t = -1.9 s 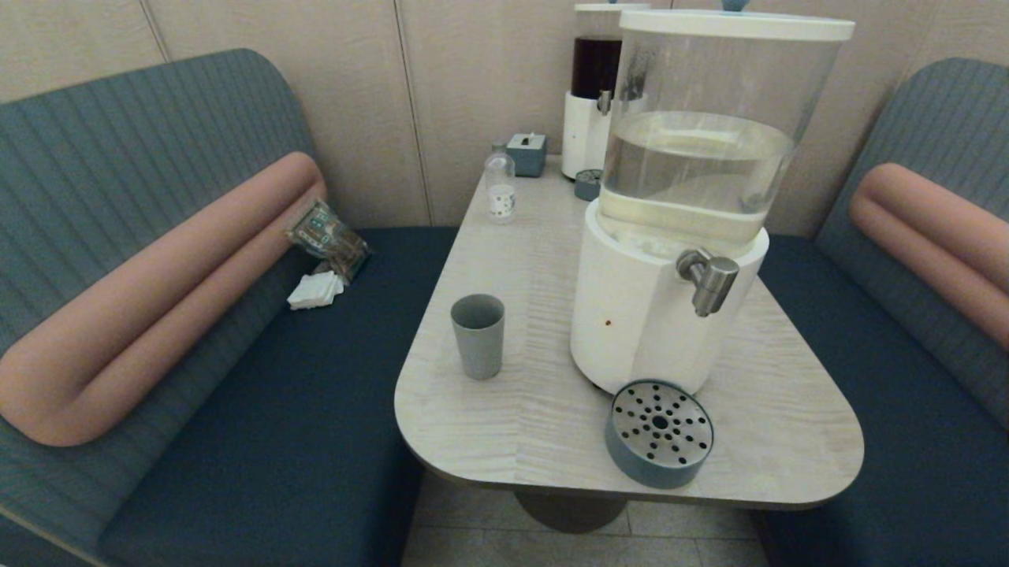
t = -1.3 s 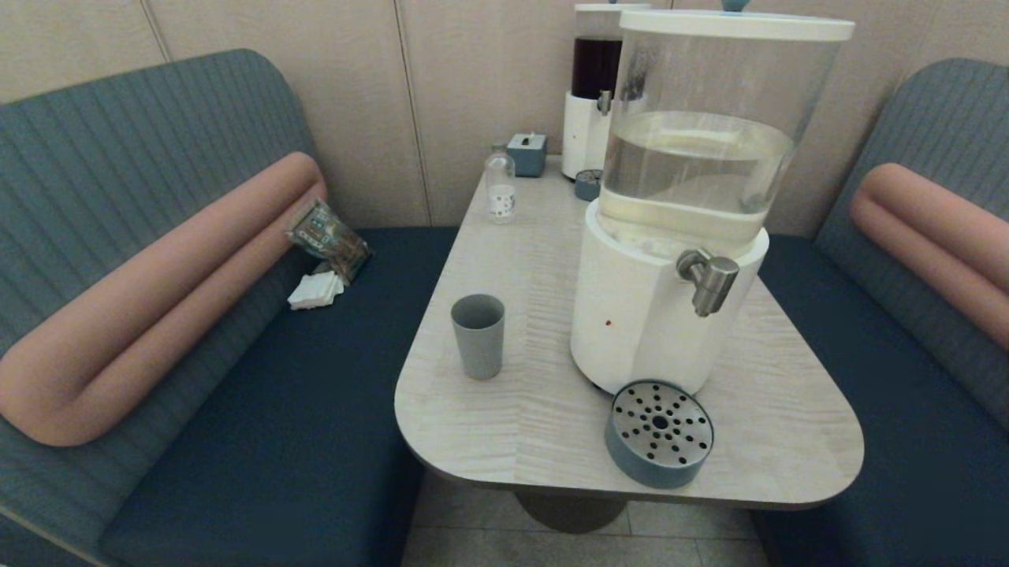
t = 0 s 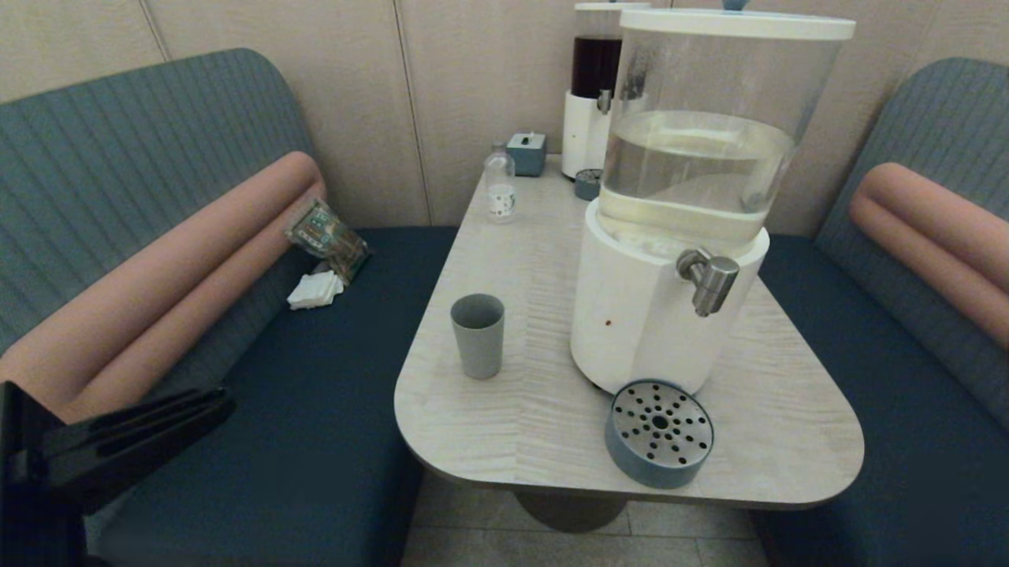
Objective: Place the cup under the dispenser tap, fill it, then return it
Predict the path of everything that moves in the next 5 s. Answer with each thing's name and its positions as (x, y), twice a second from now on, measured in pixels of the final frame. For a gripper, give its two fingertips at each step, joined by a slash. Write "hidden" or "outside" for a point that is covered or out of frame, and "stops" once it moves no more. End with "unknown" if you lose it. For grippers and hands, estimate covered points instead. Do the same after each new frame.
grey cup: (479, 335) (479, 335) (479, 335) (479, 335) (479, 335) (479, 335) (479, 335) (479, 335) (484, 334) (502, 330) (521, 326)
robot's left gripper: (218, 388)/(219, 391) (272, 295)/(273, 297) (338, 302)/(361, 344) (366, 304)/(395, 351) (396, 318)/(424, 363) (435, 319)/(460, 364) (449, 325)/(473, 368) (472, 322)/(497, 366) (476, 317)/(497, 347) (478, 317)/(496, 343) (506, 316)/(526, 349)

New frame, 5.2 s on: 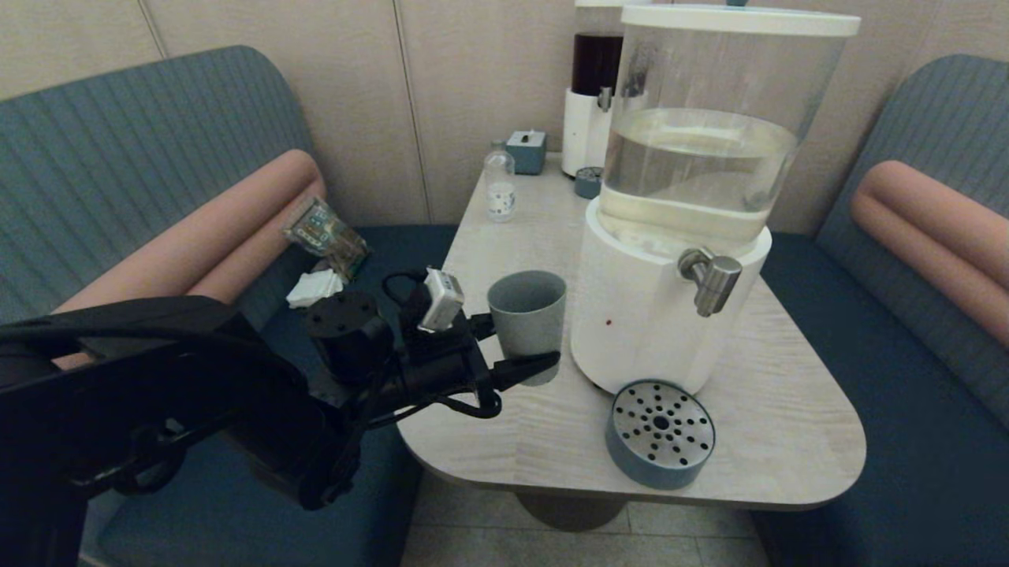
grey cup: (528, 324) (583, 336) (624, 351) (656, 362) (666, 367) (673, 372) stops
robot's left gripper: (531, 313)/(554, 348) (584, 325)/(611, 364) (626, 338)/(655, 377) (650, 348)/(680, 387) (654, 357)/(683, 394) (652, 357)/(688, 403) (644, 357)/(686, 409) (631, 351)/(678, 409) (573, 354)/(621, 412) (446, 320)/(476, 350) (239, 264)/(240, 264)

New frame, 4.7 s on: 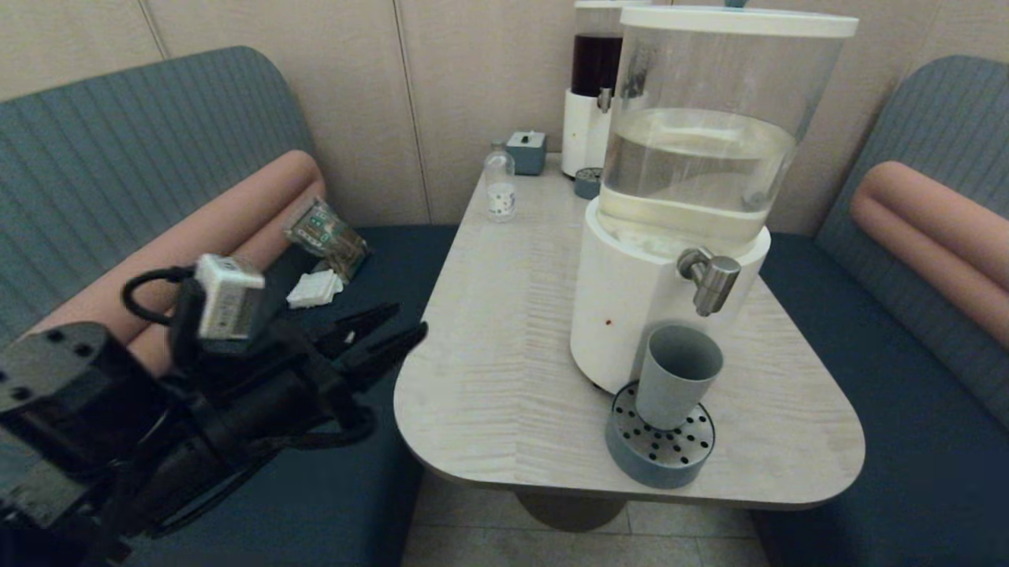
robot's left gripper: (396, 304)/(417, 320) (129, 260)/(131, 260) outside outside outside outside stops
robot's right gripper: outside outside outside outside outside outside outside outside outside (881, 226)/(884, 226) (816, 253)/(818, 253)

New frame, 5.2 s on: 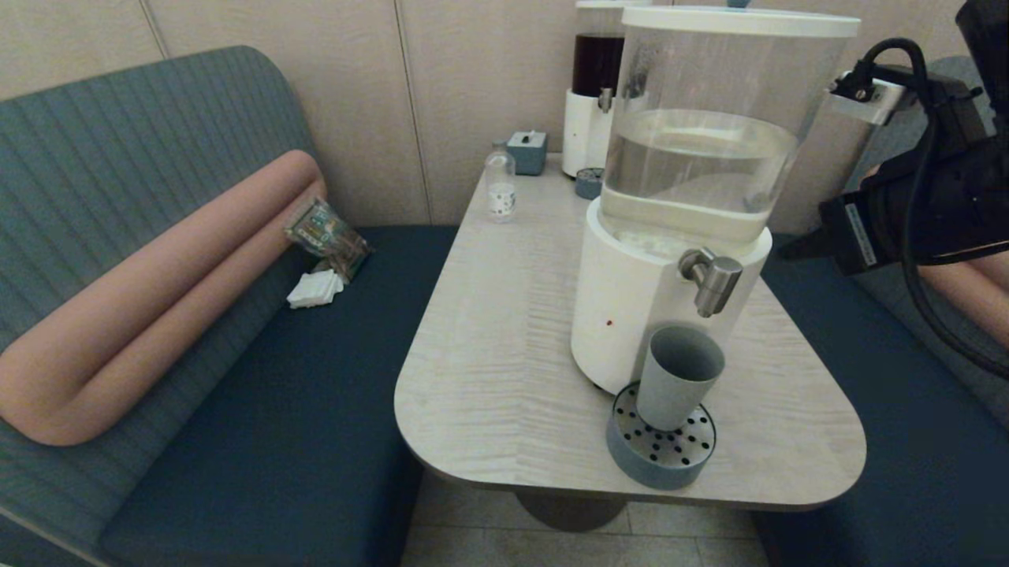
robot's right gripper: (789, 253)/(791, 253) (753, 248)/(754, 247) (735, 240)/(737, 239) (725, 243)/(727, 243) (716, 251)/(718, 251) (713, 253)/(715, 252) (705, 258)/(706, 257) (692, 263)/(693, 263) (695, 262)/(696, 261) (727, 247)/(729, 246) (797, 246)/(799, 246)

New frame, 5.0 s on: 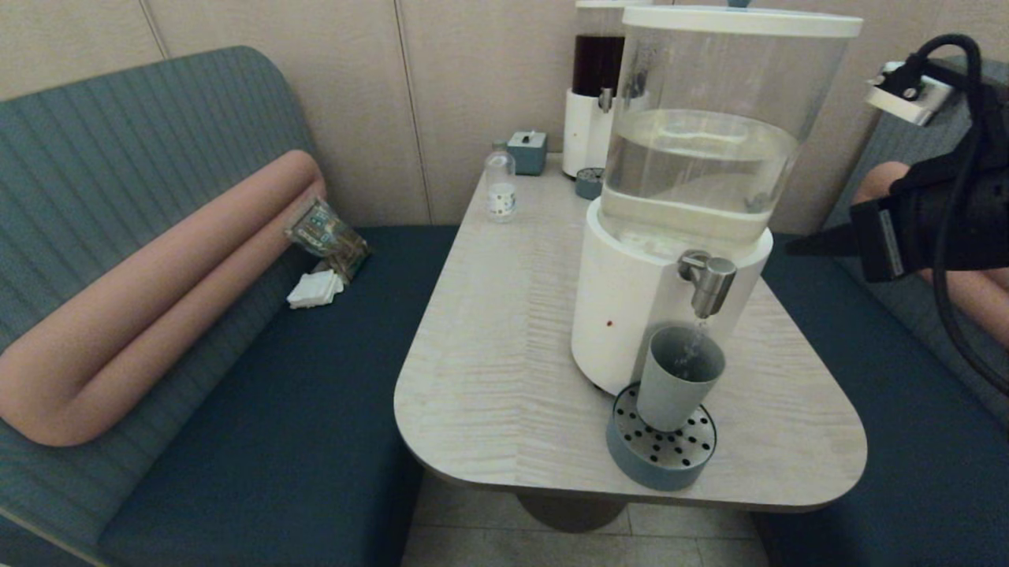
robot's left gripper: outside outside outside outside outside outside outside outside outside outside (352, 106)/(352, 105)
robot's right gripper: (797, 246)/(799, 246) (995, 307)/(997, 307) outside outside outside outside outside outside stops

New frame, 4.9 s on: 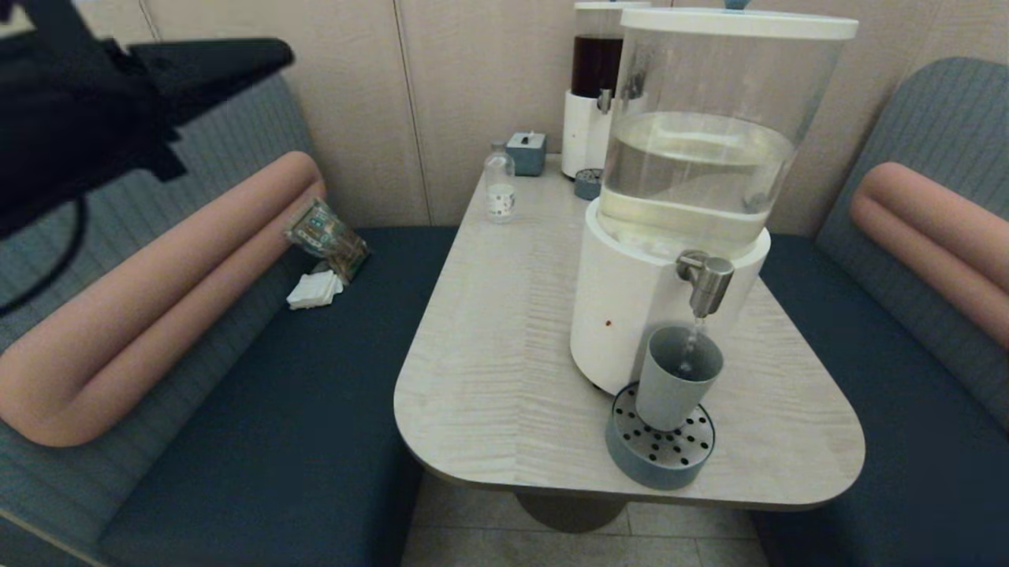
robot's left gripper: (278, 47)/(278, 46) (485, 208)/(485, 208) (571, 269)/(572, 270) (642, 270)/(644, 271) (665, 271)/(667, 272) (673, 268)/(675, 269) (679, 260)/(680, 261) (679, 260)/(680, 261) (683, 253)/(684, 254) (694, 240)/(695, 241) (699, 235)/(700, 236)

